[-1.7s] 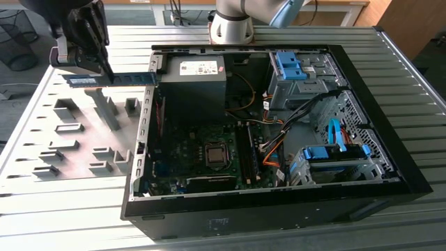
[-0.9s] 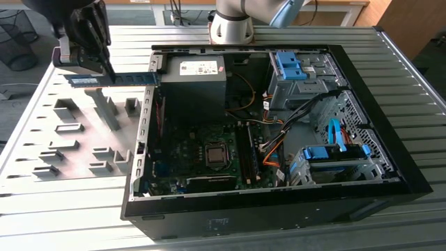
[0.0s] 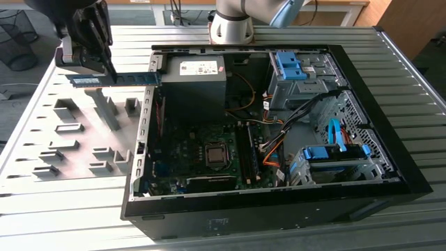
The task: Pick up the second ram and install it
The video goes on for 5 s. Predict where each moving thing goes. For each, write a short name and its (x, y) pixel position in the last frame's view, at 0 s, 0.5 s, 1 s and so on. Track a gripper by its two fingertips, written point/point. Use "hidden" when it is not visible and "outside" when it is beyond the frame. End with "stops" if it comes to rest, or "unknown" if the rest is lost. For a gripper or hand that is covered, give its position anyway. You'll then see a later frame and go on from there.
blue RAM stick: (114, 79) (115, 79) (116, 79) (117, 79) (118, 79) (119, 79) (120, 79) (122, 79) (124, 79) (129, 79) (134, 79)
gripper: (112, 87)/(111, 89) (113, 87)/(112, 89) (114, 87)/(113, 89) (115, 87)/(114, 89) (116, 87)/(115, 89) (117, 87)/(116, 89) (118, 87)/(117, 89) (119, 87)/(118, 89) (122, 87)/(122, 89) (129, 87)/(128, 89) (132, 87)/(131, 89)

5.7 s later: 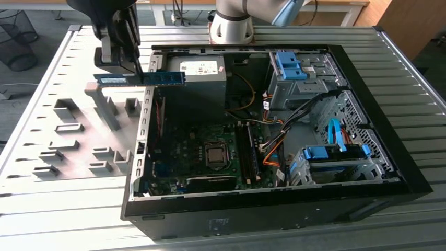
blue RAM stick: (140, 79) (141, 79) (142, 79) (142, 79) (145, 79) (148, 79) (151, 79) (152, 79) (153, 79) stops
gripper: (136, 87)/(136, 89) (138, 87)/(138, 89) (139, 87)/(138, 89) (139, 87)/(139, 89) (141, 87)/(141, 89) (144, 87)/(144, 89) (147, 87)/(147, 89) (149, 87)/(149, 89) (150, 87)/(150, 89) stops

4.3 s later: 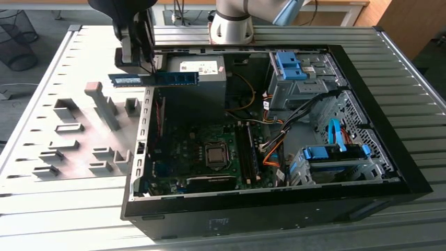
blue RAM stick: (154, 79) (156, 79) (157, 79) (160, 79) (161, 79) (162, 80) (163, 80) (163, 80) stops
gripper: (151, 87)/(151, 89) (152, 87)/(152, 89) (155, 87)/(155, 89) (156, 87)/(156, 89) (158, 87)/(158, 89) (159, 87)/(159, 89) (160, 87)/(159, 89) stops

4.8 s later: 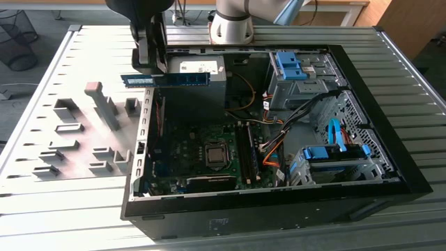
blue RAM stick: (166, 80) (167, 80) (169, 81) (171, 81) (172, 81) (174, 81) (175, 81) (177, 81) stops
gripper: (163, 87)/(162, 89) (163, 87)/(163, 89) (165, 88)/(164, 90) (167, 88)/(167, 90) (169, 88)/(169, 90) (170, 88)/(170, 90) (172, 88)/(172, 90) (173, 88)/(173, 90) stops

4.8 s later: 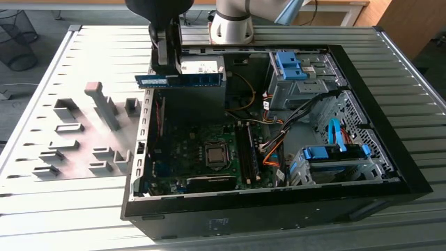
blue RAM stick: (179, 81) (180, 81) (181, 81) (182, 81) (183, 81) (184, 81) (184, 81) (185, 81) (185, 81) (187, 81) (190, 81)
gripper: (175, 88)/(175, 90) (176, 88)/(176, 90) (177, 88)/(177, 90) (177, 88)/(177, 90) (178, 88)/(178, 90) (179, 88)/(179, 90) (180, 88)/(180, 90) (181, 88)/(181, 90) (181, 88)/(181, 90) (181, 88)/(181, 90) (185, 88)/(185, 90)

